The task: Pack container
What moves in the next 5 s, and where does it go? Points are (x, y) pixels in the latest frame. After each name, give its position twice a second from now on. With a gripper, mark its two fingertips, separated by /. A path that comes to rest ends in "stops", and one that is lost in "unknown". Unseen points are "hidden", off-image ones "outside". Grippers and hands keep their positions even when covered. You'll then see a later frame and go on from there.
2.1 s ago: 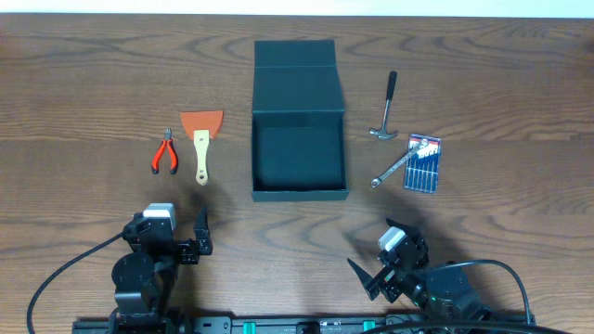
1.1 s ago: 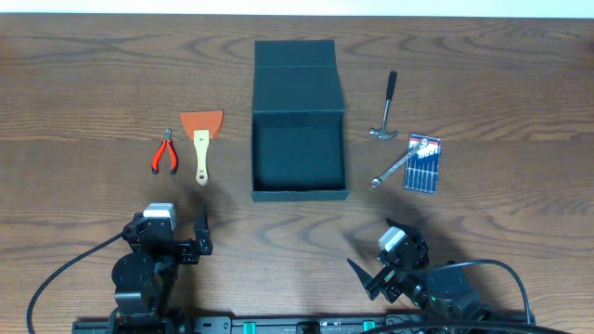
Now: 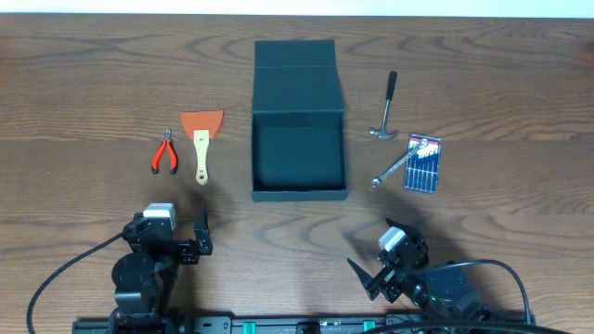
robot's right gripper: (351, 264)/(384, 229) (351, 255)/(386, 223) (358, 237)/(387, 234) (380, 191)/(415, 204) (376, 156)/(412, 174) (377, 141)/(410, 165) (376, 146)/(401, 168) (375, 152)/(394, 168) (376, 157)/(394, 171) (382, 158)/(393, 167) (387, 160)/(390, 162)

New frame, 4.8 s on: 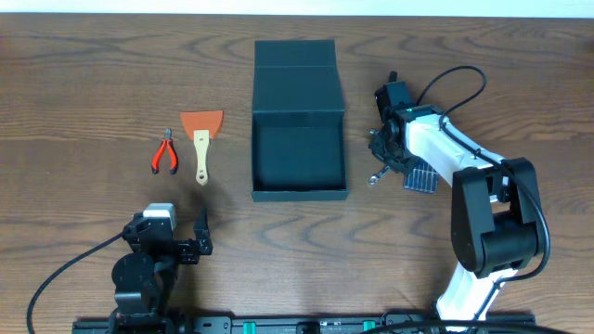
silver wrench: (397, 160) (396, 159) (398, 167) (339, 103) (315, 137) (320, 149) (329, 142) (304, 156) hidden hidden hidden
robot's right gripper: (386, 159)/(391, 163) (389, 161)/(389, 161) (392, 170)/(392, 170) (347, 91)/(347, 91) (304, 147)/(304, 147) (313, 156)/(313, 156) (327, 149)/(327, 149) (297, 161)/(297, 161) (301, 173)/(301, 173) (308, 181)/(308, 181) (301, 189)/(301, 189)

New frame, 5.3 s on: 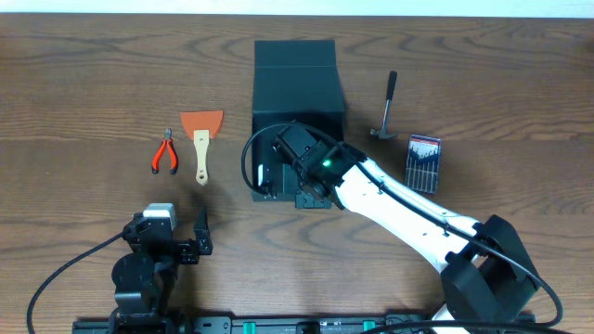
blue screwdriver set: (423, 164) (423, 164) (423, 164) (423, 164) (423, 164) (423, 164) (423, 164) (423, 164) (422, 164) (421, 164) (421, 139)
robot's right gripper: (300, 187)/(300, 187) (297, 190)/(298, 174) (300, 170)/(325, 130) (355, 109)/(403, 96) (370, 120)/(417, 124) (406, 143)/(447, 162) (402, 159)/(441, 178) (398, 161)/(435, 176) (402, 160)/(429, 170) stops

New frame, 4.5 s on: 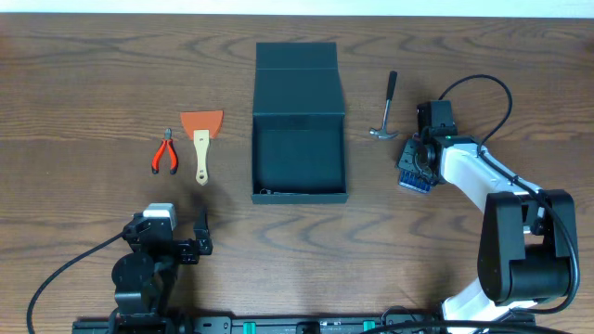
blue screwdriver set: (420, 164) (421, 137) (421, 109) (348, 112) (319, 136) (320, 153) (317, 160) stops
robot's right gripper: (403, 160)/(427, 169) (401, 160)/(425, 169) (401, 99)/(426, 109) (308, 116)/(335, 119) (297, 150)/(323, 151) (302, 149)/(328, 150) (299, 145)/(334, 147) (366, 71)/(404, 85) (378, 89)/(410, 102) (366, 118)/(399, 126) (366, 118)/(399, 126)

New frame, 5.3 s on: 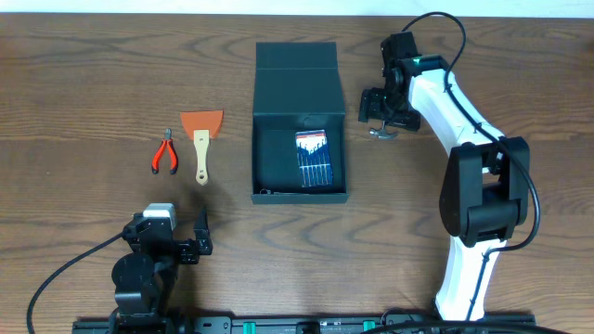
small black-handled hammer: (387, 108) (387, 108) (387, 108) (387, 108) (387, 108) (387, 108) (387, 105) (385, 94) (368, 88) (307, 108) (300, 129)
robot's right gripper: (362, 118)/(395, 125) (363, 130)/(401, 138) (360, 135)/(398, 139) (362, 134)/(395, 137) (366, 136)/(392, 139) (368, 137)/(389, 139) (367, 137)/(388, 139) (366, 129)/(387, 132) (354, 115)/(377, 115) (290, 162)/(312, 152) (301, 193)/(315, 174)

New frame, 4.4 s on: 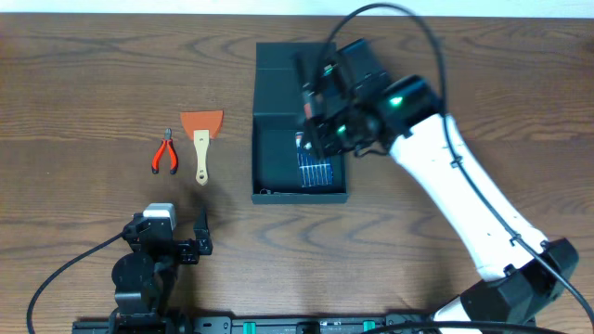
small black-handled hammer: (308, 104) (301, 125) (294, 146) (291, 161) (296, 164) (301, 164) (299, 169) (302, 172) (303, 184) stops
robot's right gripper: (298, 150)/(320, 143) (299, 191)/(314, 173) (307, 187)/(320, 168) (316, 194)/(325, 173) (330, 184)/(335, 162) (340, 187)/(337, 165) (340, 176)/(334, 154) (343, 180)/(336, 158) (341, 185)/(334, 145) (335, 161)/(351, 118) (350, 177)/(383, 148)

